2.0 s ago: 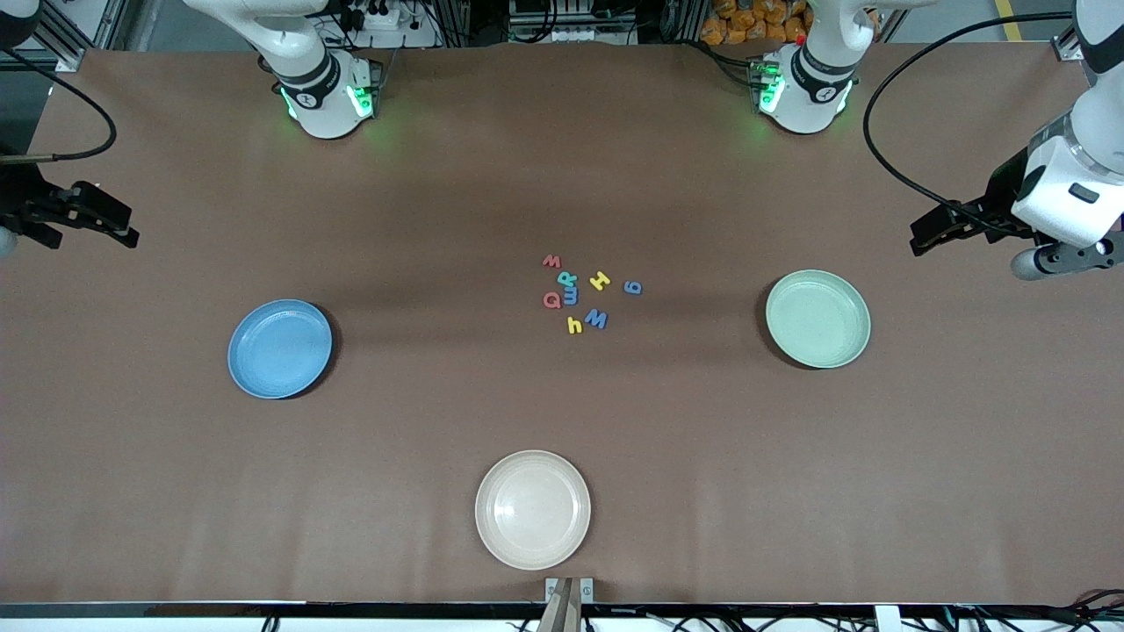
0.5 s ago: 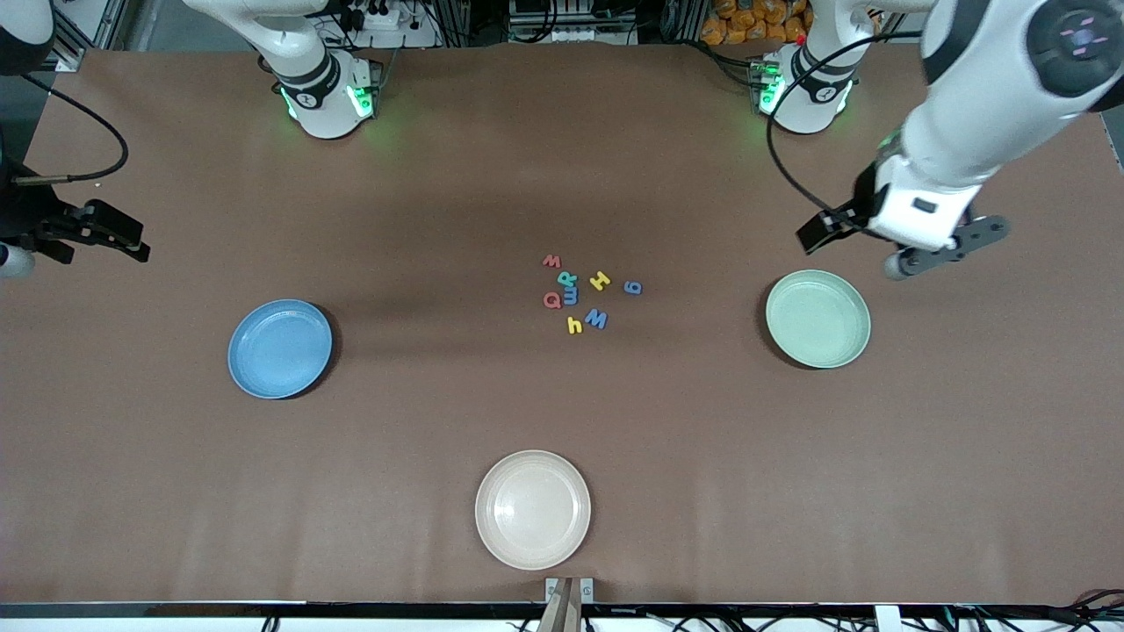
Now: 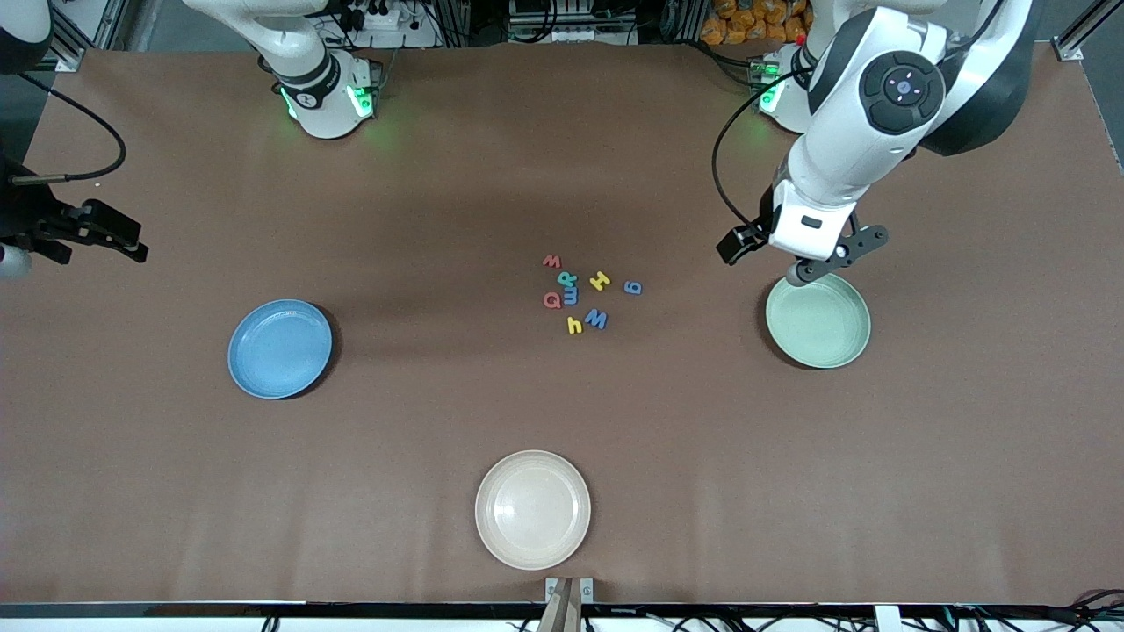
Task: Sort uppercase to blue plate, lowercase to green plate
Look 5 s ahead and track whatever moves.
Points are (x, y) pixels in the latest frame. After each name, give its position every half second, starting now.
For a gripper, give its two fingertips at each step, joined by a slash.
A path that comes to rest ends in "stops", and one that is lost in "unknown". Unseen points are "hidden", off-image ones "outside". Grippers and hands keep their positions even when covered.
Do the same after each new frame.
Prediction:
robot's left gripper: (730, 260)/(780, 235) (686, 265)/(728, 236) (642, 275)/(678, 245) (637, 291)/(667, 258) (629, 300)/(656, 265) (620, 307)/(643, 271) (623, 306)/(640, 277) (618, 300)/(635, 272) stops
robot's right gripper: (72, 257)/(143, 256) (69, 261)/(140, 259) (79, 273)/(150, 270) (112, 290)/(181, 285) (156, 297)/(223, 287) (192, 311)/(257, 297) (215, 317)/(279, 301) (231, 321)/(293, 304) (233, 324)/(295, 307) (266, 332)/(314, 319) (276, 338)/(315, 328)

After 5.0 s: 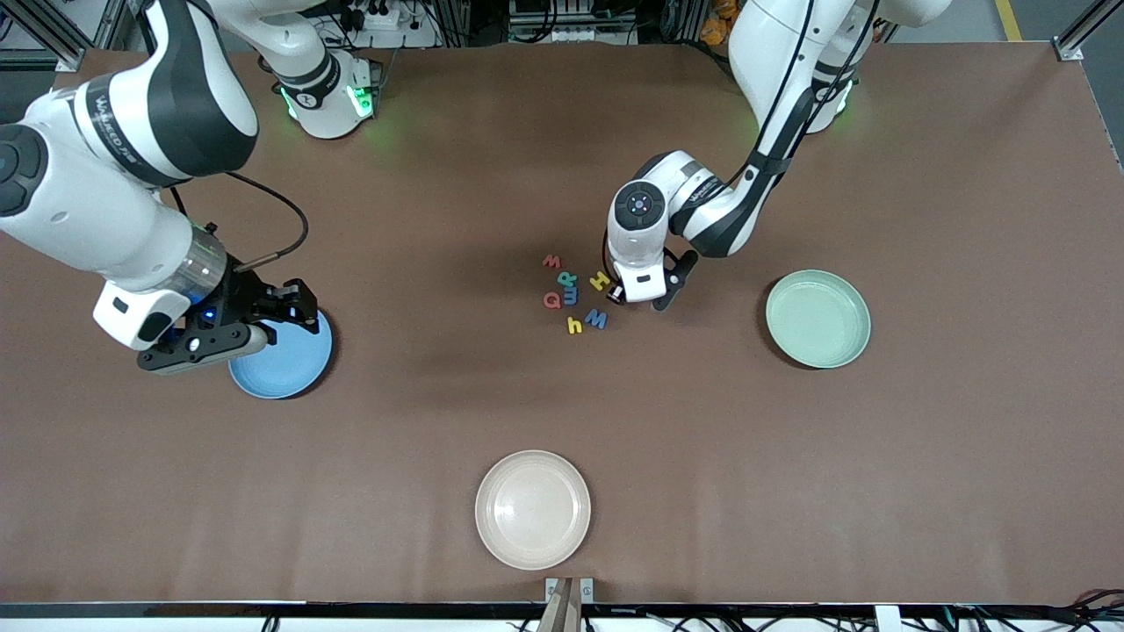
robot's left gripper: (624, 297)/(637, 278) (626, 296)/(639, 278) (628, 295)/(640, 279) (628, 295)/(639, 280) (630, 295)/(639, 282) (630, 294)/(638, 284) (633, 295)/(642, 285) (678, 297)/(689, 288) (759, 302)/(772, 296) (809, 307)/(823, 302) (799, 314)/(836, 302)
robot's right gripper: (275, 338)/(315, 328) (279, 339)/(318, 329) (292, 327)/(350, 315) (319, 309)/(378, 302) (319, 310)/(378, 303) (315, 308)/(375, 303) (305, 311)/(364, 307) (311, 309)/(369, 306) (397, 289)/(453, 291) (487, 284)/(538, 291) (508, 292)/(549, 297)

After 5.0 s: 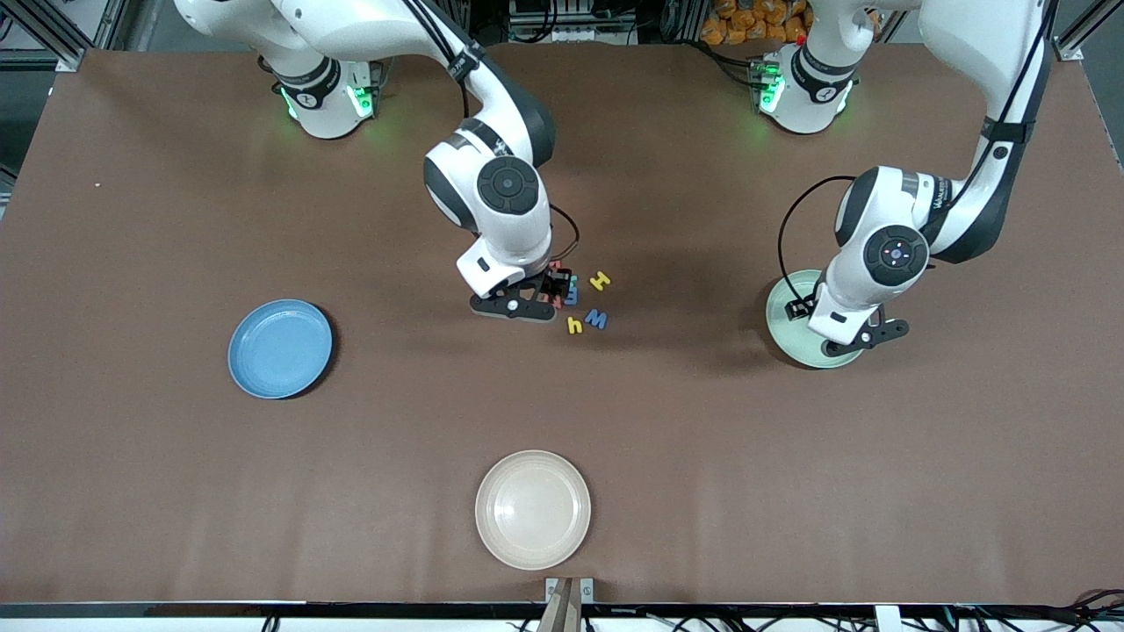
robot's left gripper: (799, 313)/(835, 301) (846, 322)/(899, 304) (934, 308)/(1000, 296) (984, 286)/(1053, 270) (955, 291)/(1019, 278) (953, 298)/(1020, 291) (920, 300)/(986, 295) (872, 305)/(934, 301) (849, 305)/(911, 301) (843, 312)/(904, 307) (784, 319)/(841, 310)
robot's right gripper: (508, 292)/(548, 298) (545, 291)/(584, 289) (579, 284)/(613, 270) (586, 288)/(614, 268) (585, 291)/(609, 270) (584, 292)/(607, 270) (586, 292)/(608, 270) (589, 295)/(610, 275) (592, 295)/(609, 279) (593, 291)/(604, 281) (568, 288)/(583, 278)

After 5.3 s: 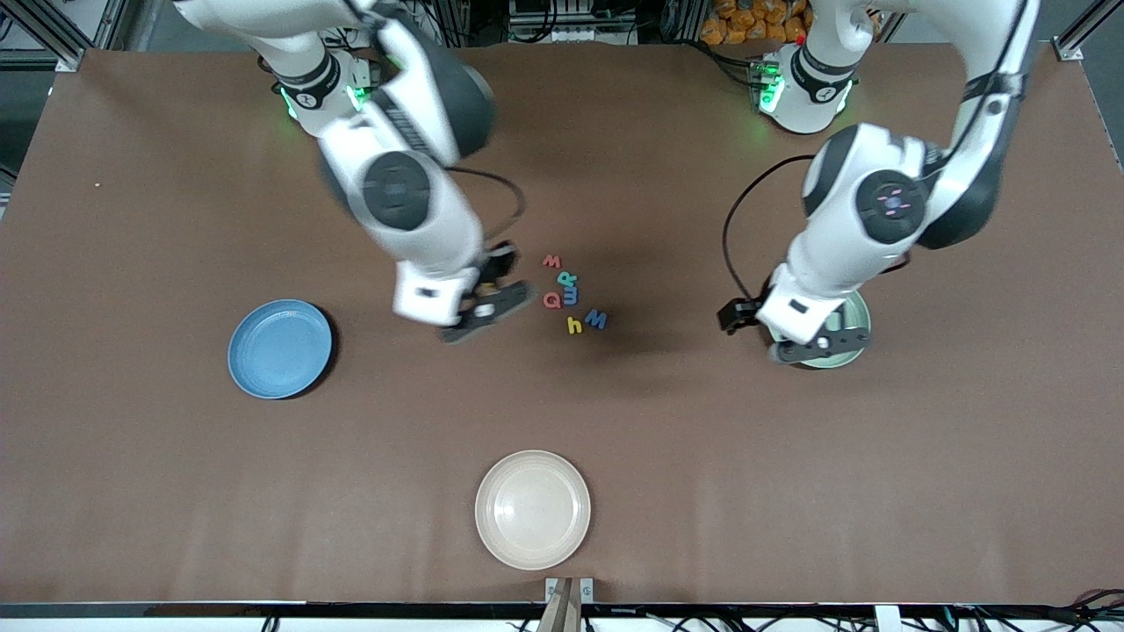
robot's left gripper: (731, 330)/(784, 321) (632, 329)/(680, 318) (589, 328)/(629, 320) (562, 335)/(597, 328) (549, 330)/(583, 323) (552, 331)/(582, 325) (553, 331)/(580, 325) (557, 331)/(578, 327) (560, 331)/(573, 328) (564, 334)/(577, 331) (631, 344)/(645, 343)
robot's right gripper: (475, 295)/(493, 284) (313, 308)/(333, 304) (244, 321)/(261, 320) (250, 332)/(273, 330) (204, 343)/(255, 340) (164, 336)/(220, 333) (136, 325)/(196, 322) (141, 322)/(199, 319) (141, 322)/(199, 320) (124, 320)/(184, 317) (85, 297)/(152, 294)

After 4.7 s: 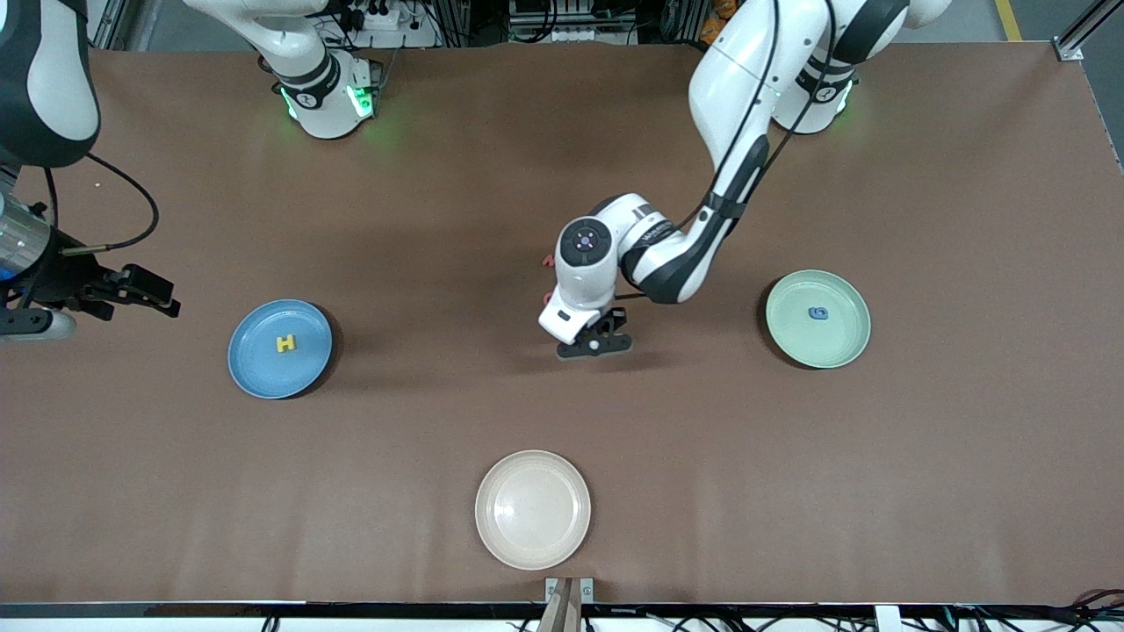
robot's left gripper: (582, 338)/(594, 336) (661, 342)/(675, 342) (732, 322)/(746, 324) (803, 314)/(818, 316) (813, 313)/(835, 314) (814, 328)/(860, 327) (877, 304)/(940, 296) (856, 288)/(918, 275) (865, 284)/(929, 270) (847, 282)/(910, 268) (852, 285)/(915, 271)
robot's right gripper: (113, 314)/(175, 311) (72, 289)/(140, 287) (45, 273)/(117, 272) (52, 275)/(126, 271) (63, 274)/(137, 269) (62, 271)/(136, 266) (44, 262)/(121, 258) (35, 253)/(113, 250) (40, 245)/(116, 242) (95, 255)/(167, 247) (210, 285)/(276, 278)

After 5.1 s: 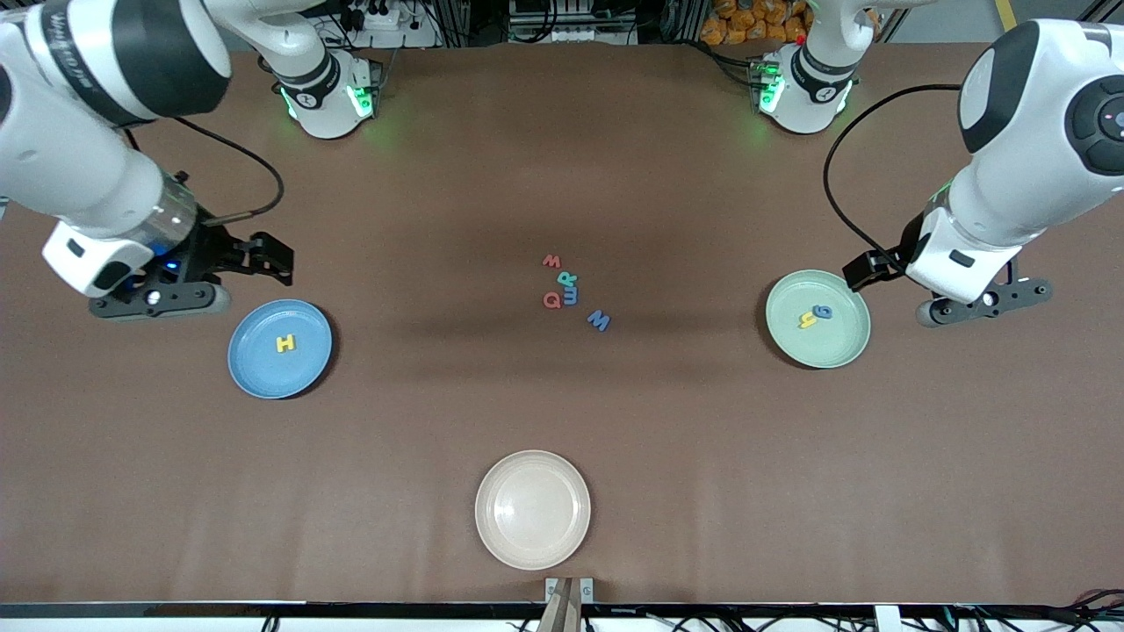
robot's right gripper: (220, 286)/(286, 279) (294, 284)/(357, 281) (378, 277)/(435, 282) (458, 271)/(509, 280) (511, 266)/(554, 276) (538, 270)/(576, 280) (546, 276)/(582, 284) stops

